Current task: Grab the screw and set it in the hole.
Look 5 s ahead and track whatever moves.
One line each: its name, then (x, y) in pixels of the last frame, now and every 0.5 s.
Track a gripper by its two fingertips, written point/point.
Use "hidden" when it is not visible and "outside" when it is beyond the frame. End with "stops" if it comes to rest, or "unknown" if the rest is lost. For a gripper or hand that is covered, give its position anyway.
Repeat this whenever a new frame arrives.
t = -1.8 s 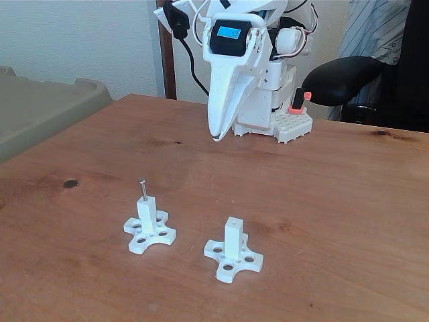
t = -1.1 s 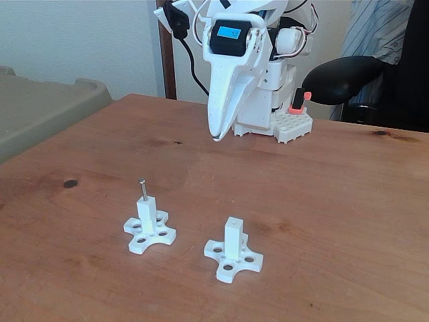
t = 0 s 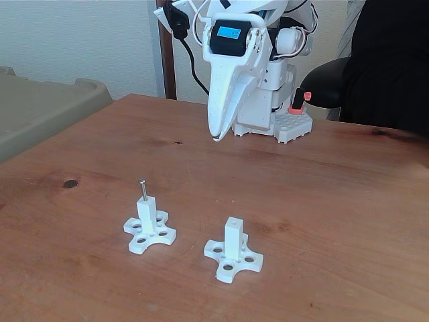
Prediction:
gripper: (219, 138)/(219, 138) (219, 138)/(219, 138) (222, 139)/(222, 139) (215, 99)/(215, 99) (192, 95)/(187, 93) (165, 109)/(156, 108) (155, 137)/(142, 140) (150, 156)/(137, 161) (149, 163)/(134, 169) (151, 169)/(136, 177) (151, 173)/(135, 181)

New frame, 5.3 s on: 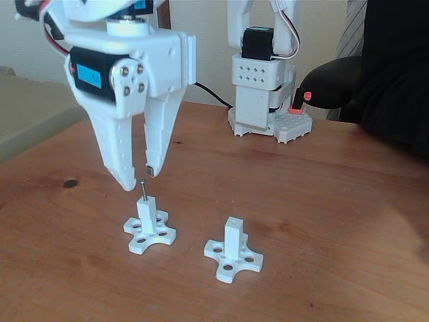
silver screw: (144, 191) (144, 191) (144, 191) (144, 191) (144, 191) (144, 191) (144, 191) (144, 191) (144, 191) (141, 191) (135, 191)
gripper: (147, 177)/(131, 185) (150, 183)/(135, 192) (148, 188)/(132, 196) (148, 187)/(132, 196) (150, 192)/(135, 201) (146, 194)/(133, 202) (146, 194)/(136, 200) (145, 194)/(139, 198) (143, 195)/(141, 196) (141, 194)/(140, 195) (133, 191)/(131, 192)

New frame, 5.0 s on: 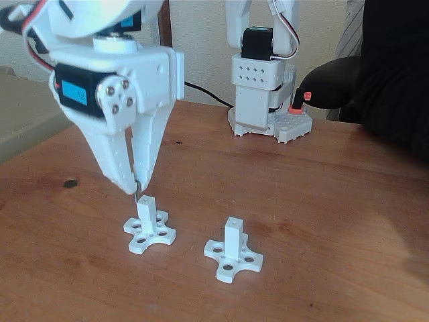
silver screw: (135, 191) (150, 187) (184, 186) (222, 186) (233, 192) (235, 196) (236, 200) (237, 203) (235, 205) (232, 206) (232, 208)
gripper: (133, 191)/(131, 192) (145, 185)/(144, 186) (184, 179)/(183, 180) (221, 184)/(220, 185) (236, 192)/(235, 194) (237, 195)/(236, 196) (240, 201)/(240, 202) (241, 202)/(240, 203) (241, 205)/(240, 206) (234, 205)/(233, 206) (233, 206)/(233, 207)

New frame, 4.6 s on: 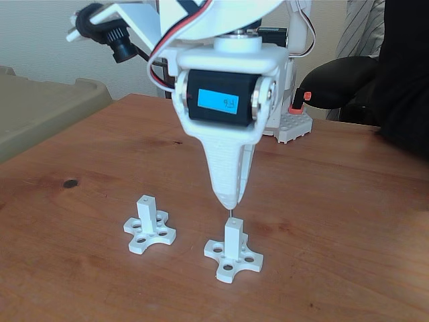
gripper: (234, 206)/(233, 207) (233, 206)/(233, 207) (238, 207)/(237, 208) (237, 213)/(236, 214) stops

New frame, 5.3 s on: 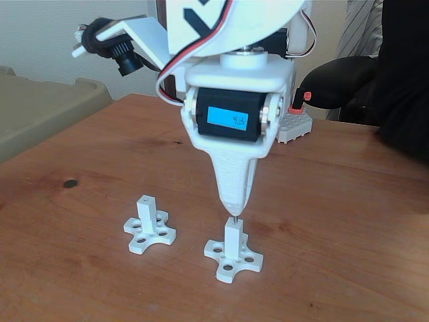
gripper: (239, 215)/(239, 216) (237, 216)/(236, 217) (237, 217)/(236, 219) (236, 219)/(235, 220) (232, 222)/(232, 223) (230, 220)/(224, 232) (233, 209)/(217, 251) (216, 161)/(192, 188) (210, 94)/(210, 94) (231, 129)/(231, 129) (226, 137)/(226, 137)

